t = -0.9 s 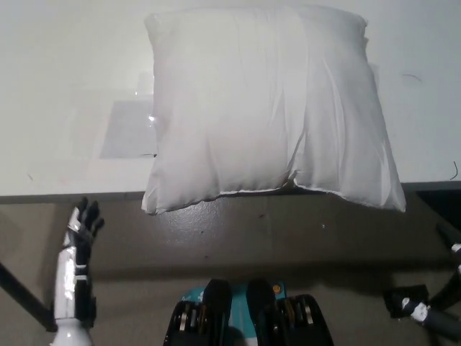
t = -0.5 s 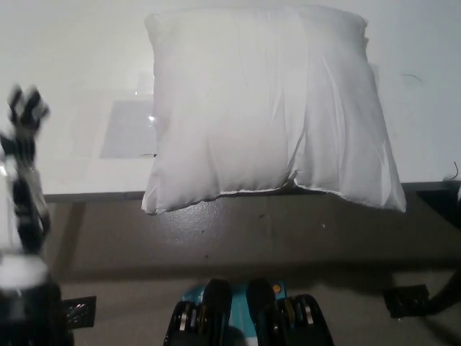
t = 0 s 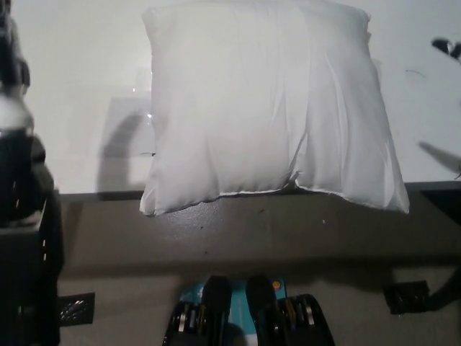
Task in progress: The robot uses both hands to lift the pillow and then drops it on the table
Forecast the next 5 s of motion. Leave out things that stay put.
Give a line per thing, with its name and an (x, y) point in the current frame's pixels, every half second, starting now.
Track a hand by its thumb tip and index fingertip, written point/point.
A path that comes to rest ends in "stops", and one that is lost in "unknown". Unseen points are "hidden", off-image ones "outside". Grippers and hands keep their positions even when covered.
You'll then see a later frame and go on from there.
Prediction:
white pillow: (267, 103) (267, 101) (269, 100) (272, 106) (279, 104) (278, 98) (274, 77) (275, 32) (287, 0) (280, 0) (254, 73)
left hand: (0, 0)/(0, 0) (47, 0)/(53, 0) (95, 58)/(90, 79) (116, 85)/(110, 106) (170, 86)/(165, 110) (182, 83)/(180, 107) (175, 67)/(177, 89) (160, 27)/(164, 39) (148, 0)/(154, 0) (148, 0)/(147, 0) (154, 69)/(142, 83)
right hand: (434, 43)/(460, 4) (399, 0)/(441, 0) (352, 73)/(383, 47) (342, 104)/(367, 79) (355, 118)/(368, 83) (358, 110)/(369, 76) (359, 70)/(376, 45) (376, 14)/(401, 3) (409, 0)/(435, 0) (394, 0)/(418, 0) (326, 71)/(337, 47)

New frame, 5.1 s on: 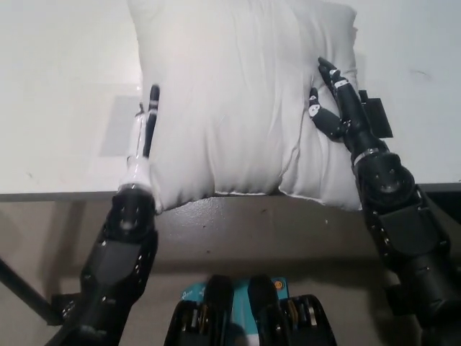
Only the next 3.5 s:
left hand: (156, 86)/(141, 104) (138, 105)/(130, 100) (34, 93)/(24, 51) (41, 244)/(39, 207) (93, 285)/(99, 244) (89, 271)/(94, 229) (85, 255)/(90, 212) (83, 254)/(87, 211)
right hand: (313, 89)/(321, 59) (316, 98)/(342, 55) (436, 102)/(460, 61) (455, 266)/(460, 209) (382, 345)/(412, 281) (363, 337)/(403, 269) (363, 328)/(401, 257) (362, 330)/(398, 257)

